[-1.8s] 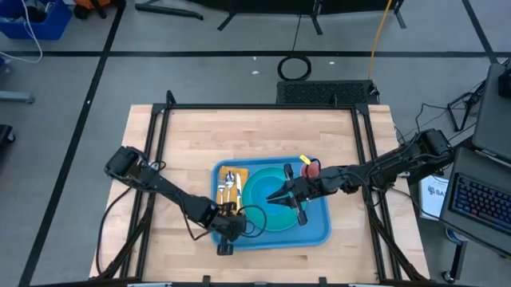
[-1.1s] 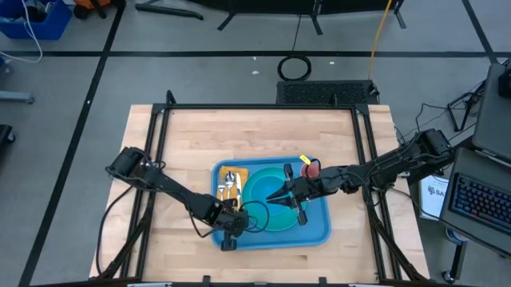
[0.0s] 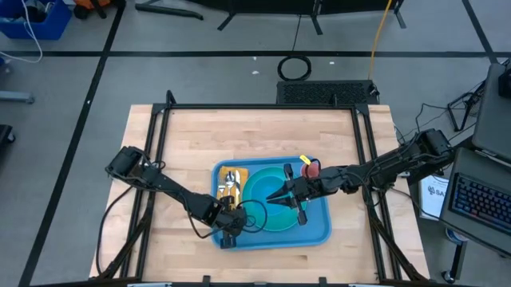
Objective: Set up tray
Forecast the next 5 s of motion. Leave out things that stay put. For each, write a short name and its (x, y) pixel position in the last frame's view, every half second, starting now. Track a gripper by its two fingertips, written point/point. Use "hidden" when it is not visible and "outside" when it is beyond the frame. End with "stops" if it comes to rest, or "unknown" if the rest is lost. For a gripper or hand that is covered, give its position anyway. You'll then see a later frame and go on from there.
robot's left gripper: (238, 225)/(238, 225) (240, 229)/(240, 229) (237, 225)/(237, 225) (219, 213)/(219, 215) stops
robot's right gripper: (266, 200)/(266, 199) (267, 203)/(267, 201) (269, 206)/(269, 206) (274, 199)/(274, 199) (281, 197)/(281, 197) (281, 202)/(281, 202) (283, 203)/(283, 203) (286, 205)/(286, 205) (288, 208)/(288, 208) (288, 210)/(288, 210) (281, 208)/(281, 208)

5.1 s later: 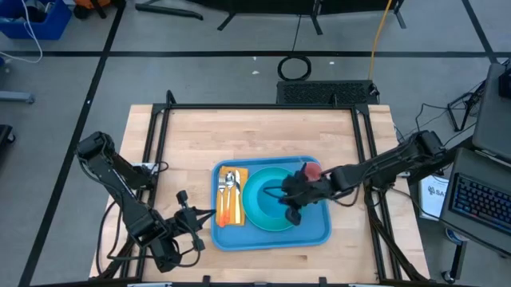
robot's left gripper: (217, 210)/(217, 210) (223, 212)/(223, 212) (250, 210)/(250, 210) (243, 167)/(243, 168) (216, 151)/(216, 151) (199, 149)/(199, 150) (189, 152)/(189, 153) (199, 159)/(199, 160) stops
robot's right gripper: (280, 203)/(280, 203) (274, 205)/(274, 205) (272, 205)/(272, 205) (268, 179)/(268, 179) (285, 167)/(285, 167) (308, 166)/(308, 166) (320, 169)/(320, 169) (316, 173)/(316, 173) stops

